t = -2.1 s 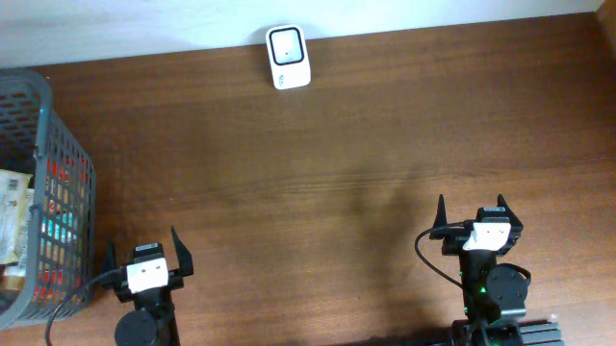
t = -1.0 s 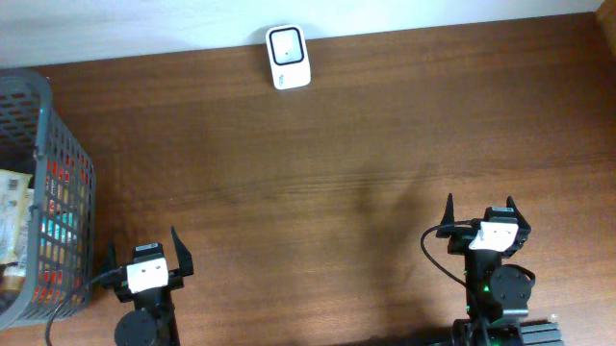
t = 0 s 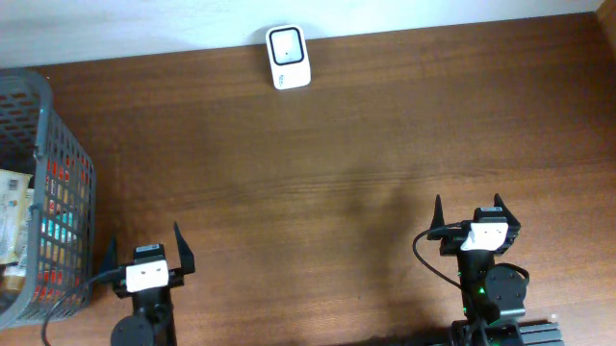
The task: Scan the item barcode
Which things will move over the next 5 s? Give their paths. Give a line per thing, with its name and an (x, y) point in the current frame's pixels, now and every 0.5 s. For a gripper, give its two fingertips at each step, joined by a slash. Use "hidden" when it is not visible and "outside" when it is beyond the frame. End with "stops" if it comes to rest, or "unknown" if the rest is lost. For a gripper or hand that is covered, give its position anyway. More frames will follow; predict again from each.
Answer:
pale yellow snack bag: (6, 217) hidden (6, 217) (6, 217) (6, 217) (6, 217) (6, 217) (21, 198) (58, 149) (96, 101) (173, 121)
left gripper: (113, 235)/(175, 222) (66, 112)/(138, 143) (26, 31)/(94, 85) (2, 58)/(53, 99) (0, 91)/(34, 125) outside outside outside outside (85, 73)/(89, 101) outside

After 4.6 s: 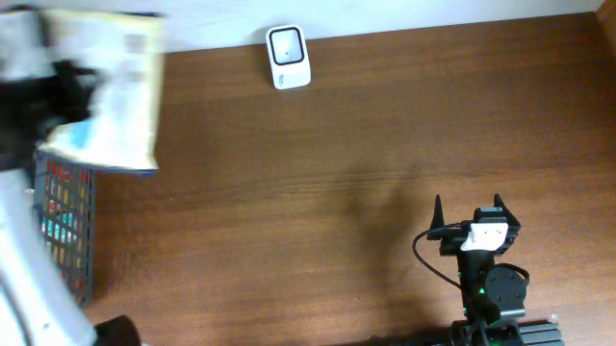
pale yellow snack bag: (103, 91) (191, 128) (279, 165) (314, 180) stops
small teal tissue pack: (58, 229) (58, 229) (58, 229) hidden hidden (37, 132) (209, 176) (270, 199) stops
left gripper: (85, 73)/(89, 101) outside outside outside (19, 197)/(40, 211) (26, 131)/(27, 159) (198, 165)/(216, 170) (258, 189)/(283, 188) (94, 77)/(136, 94) outside (21, 210)/(50, 213)

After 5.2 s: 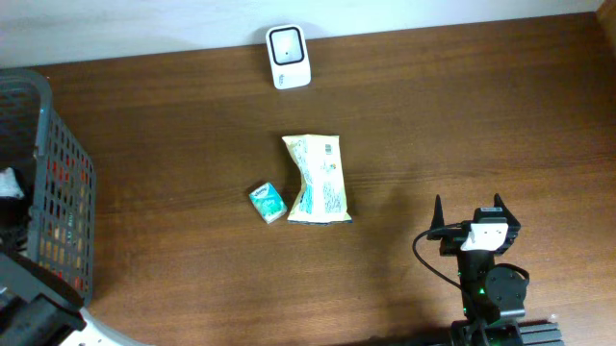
small teal tissue pack: (268, 203) (268, 203) (269, 203) (274, 205) (278, 207) stops
red spaghetti packet: (55, 229) (30, 212) (47, 203) (126, 207) (205, 210) (237, 211) (237, 211) (237, 211) (237, 211) (237, 211) (243, 210)
white tube with gold cap: hidden hidden hidden hidden (19, 240) (19, 240) (19, 240) (33, 229) (104, 172) (180, 147) (205, 183)
left gripper: (21, 210)/(50, 213) (8, 200)/(36, 200) (2, 178)/(31, 177) (7, 138)/(40, 138) (12, 98)/(49, 100) (2, 160)/(21, 175) (8, 221)/(34, 219) (25, 209)/(47, 207) (90, 160)/(113, 157) (164, 140)/(187, 136) (192, 168)/(226, 164)

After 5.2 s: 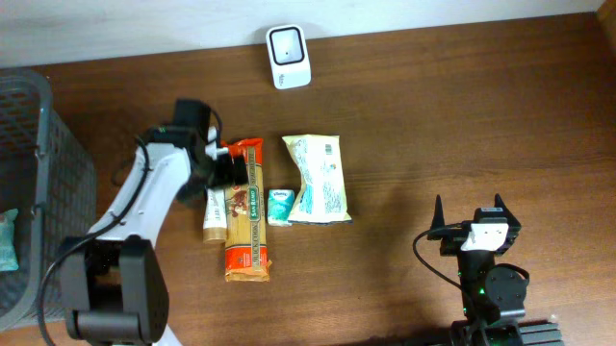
teal soft pouch: (3, 241) hidden hidden hidden hidden (15, 192) (80, 109) (263, 162) (278, 164) stops
left gripper: (202, 177)/(239, 173) (78, 57)/(120, 81) (46, 125)/(81, 138) (15, 194)/(41, 195) (2, 231)/(24, 225) (4, 186)/(24, 192) (67, 103)/(83, 126) (255, 151)/(269, 163) (260, 129)/(283, 135) (85, 66)/(130, 106) (84, 62)/(125, 109)

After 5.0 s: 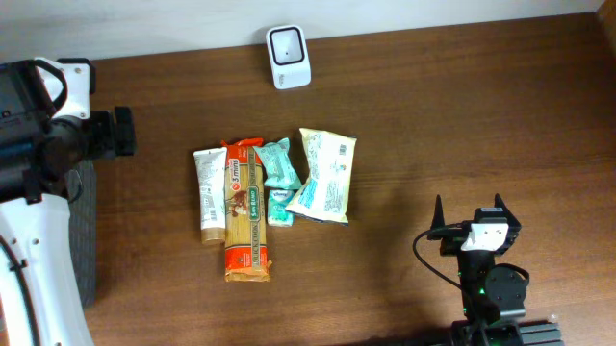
pale yellow snack bag: (325, 177) (325, 177) (325, 177) (325, 177) (324, 176) (323, 177) (342, 187) (341, 188) (340, 190) (344, 191) (349, 191)
right gripper: (438, 194)/(497, 193) (426, 185)/(481, 186) (401, 167)/(445, 179) (369, 159)/(393, 171) (342, 184)/(367, 193) (339, 190)/(360, 195) (369, 183)/(386, 185) (348, 185)/(367, 185) (327, 187)/(348, 185) (320, 196)/(342, 192) (317, 206)/(339, 200)

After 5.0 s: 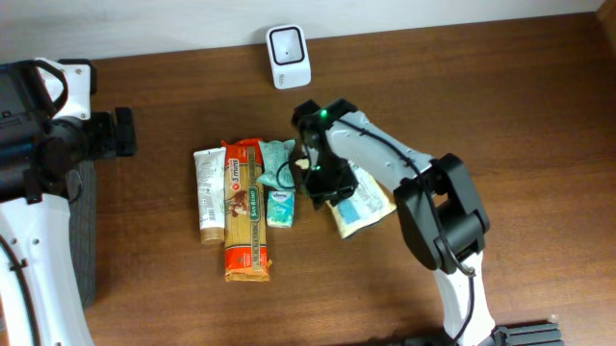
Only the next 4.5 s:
pale yellow snack bag: (349, 191) (357, 166) (358, 161) (328, 167) (331, 150) hidden hidden hidden (298, 17) (305, 17)
white tube with gold cap: (213, 195) (213, 195) (213, 195) (201, 197) stops
teal soft pouch: (276, 164) (276, 164) (276, 164) (264, 164) stops
right gripper: (317, 206)/(339, 200) (366, 158)/(387, 161) (376, 141)/(403, 148) (346, 156)/(361, 157) (346, 135)/(360, 138) outside outside outside (293, 13)/(310, 17) (299, 12)/(316, 17)

